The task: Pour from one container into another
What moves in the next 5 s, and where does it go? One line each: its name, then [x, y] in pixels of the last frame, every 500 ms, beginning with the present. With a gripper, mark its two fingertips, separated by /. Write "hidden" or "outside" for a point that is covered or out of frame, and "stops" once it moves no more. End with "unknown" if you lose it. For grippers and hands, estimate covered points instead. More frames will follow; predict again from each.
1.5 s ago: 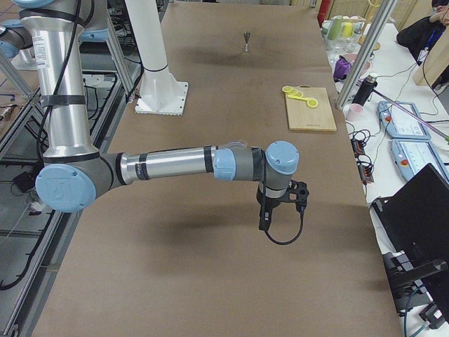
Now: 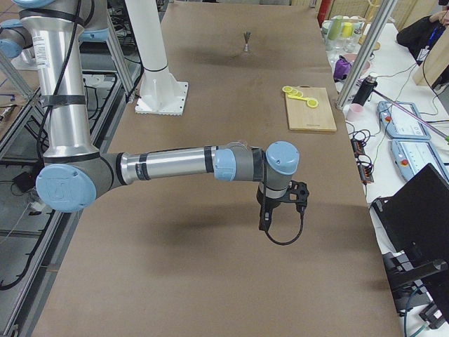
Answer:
robot's right gripper: [264, 204]/[262, 227] [264, 203]/[262, 227] [265, 202]/[263, 226] [265, 203]/[263, 226] [265, 202]/[263, 225] [276, 190]/[277, 213] [288, 171]/[296, 191] [284, 160]/[296, 178] [277, 151]/[293, 165] [263, 143]/[281, 153] [254, 139]/[273, 144]

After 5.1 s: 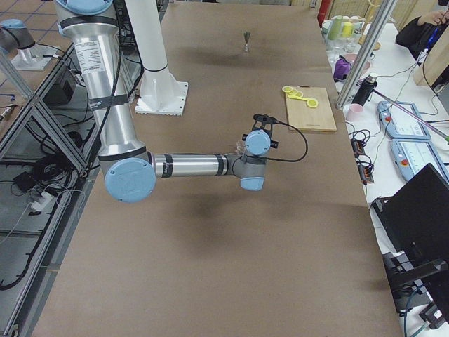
robot's left gripper: outside outside/[241, 1] [247, 3]/[243, 9] [256, 11]/[249, 19] [256, 16]/[247, 24] [255, 9]/[247, 19] [248, 15]/[241, 25] [233, 20]/[228, 29] [225, 25]/[221, 33] [226, 32]/[223, 40] [232, 34]/[231, 41]
robot's right gripper: [251, 139]/[271, 143] [237, 145]/[256, 146] [230, 150]/[248, 151] [232, 155]/[251, 156] [234, 152]/[252, 153] [235, 149]/[253, 150] [235, 148]/[252, 149] [235, 148]/[252, 148] [236, 148]/[250, 149] [239, 149]/[248, 150] [245, 149]/[255, 150]

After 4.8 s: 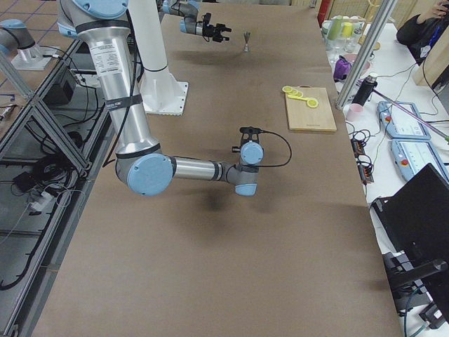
robot's left gripper: [231, 33]/[229, 41] [237, 31]/[236, 39] [242, 33]/[242, 41] [245, 36]/[247, 43] [247, 39]/[249, 46] [248, 40]/[249, 45] [249, 40]/[249, 43] [249, 36]/[250, 38] [249, 37]/[250, 39] [248, 44]/[248, 46] [248, 50]/[248, 52]
robot's right gripper: [242, 150]/[251, 150] [253, 148]/[263, 149] [259, 146]/[269, 146] [261, 145]/[272, 145] [267, 133]/[278, 134] [268, 122]/[279, 123] [268, 121]/[278, 122] [267, 120]/[277, 122] [266, 113]/[277, 114] [265, 101]/[276, 103] [259, 88]/[270, 91]

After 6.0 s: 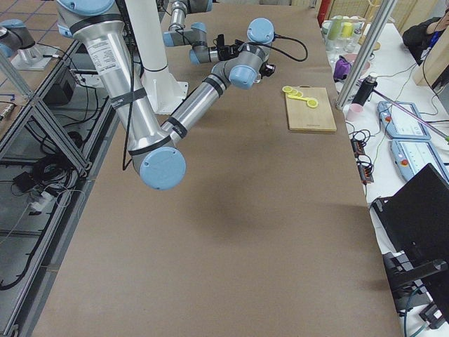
small clear glass cup: [255, 76] [254, 73] [252, 70] [251, 68] [251, 69] [253, 67] [256, 64] [260, 62] [265, 59] [269, 57] [272, 58]
robot's left gripper: [256, 48]/[256, 52] [263, 51]/[264, 55] [270, 51]/[271, 55] [269, 54]/[270, 57] [266, 58]/[267, 61] [265, 60]/[266, 63] [265, 60]/[266, 62] [264, 60]/[265, 63] [264, 66]/[265, 68] [268, 69]/[269, 72] [273, 72]/[273, 75]
robot's right gripper: [250, 75]/[261, 77] [247, 72]/[257, 73] [245, 71]/[255, 73] [245, 69]/[256, 71] [245, 71]/[255, 73] [245, 72]/[255, 74] [250, 67]/[260, 69] [255, 63]/[265, 65] [261, 59]/[271, 62] [264, 59]/[274, 61] [266, 58]/[276, 61]

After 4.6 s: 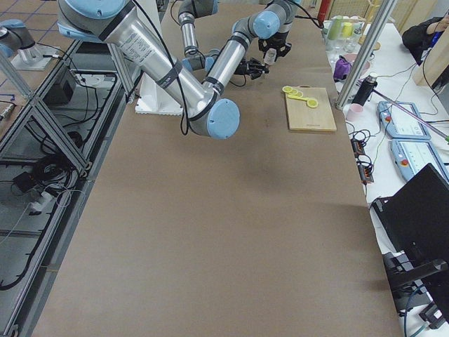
small clear glass cup: [270, 57] [273, 59] [274, 60] [274, 60] [274, 60] [275, 63] [275, 66] [273, 67] stops
robot's right gripper: [265, 58]/[275, 61] [266, 58]/[276, 61] [269, 64]/[279, 66] [271, 64]/[281, 65] [269, 64]/[278, 64] [269, 67]/[278, 67] [270, 70]/[279, 71] [267, 72]/[277, 72] [265, 72]/[274, 73] stops

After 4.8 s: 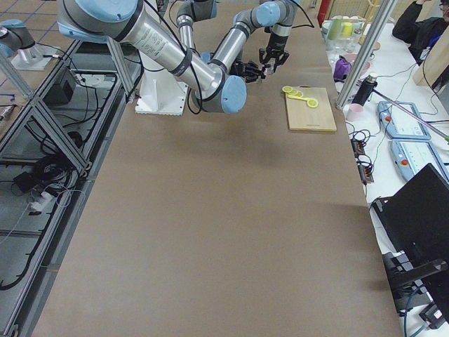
metal jigger: [262, 73] [262, 73] [262, 73] [262, 73] [262, 73] [262, 73] [263, 72] [264, 71] [265, 67] [264, 61] [261, 50]
small clear glass cup: [269, 67] [271, 67] [272, 67] [270, 68] [271, 68] [271, 68] [274, 66] [281, 63] [279, 68] [276, 76] [270, 90]
robot's left gripper: [266, 75]/[265, 78] [266, 75]/[265, 78] [266, 75]/[265, 78] [266, 75]/[265, 78] [266, 75]/[265, 78] [266, 75]/[265, 78] [266, 75]/[265, 78] [266, 75]/[266, 78] [267, 71]/[266, 74] [267, 64]/[266, 67] [264, 51]/[263, 54]
robot's right gripper: [263, 73]/[272, 73] [265, 72]/[274, 73] [265, 72]/[274, 72] [264, 72]/[273, 73] [265, 72]/[274, 72] [266, 71]/[274, 72] [269, 70]/[277, 70] [274, 68]/[283, 67] [275, 69]/[285, 68] [269, 80]/[279, 78] [263, 94]/[274, 93]

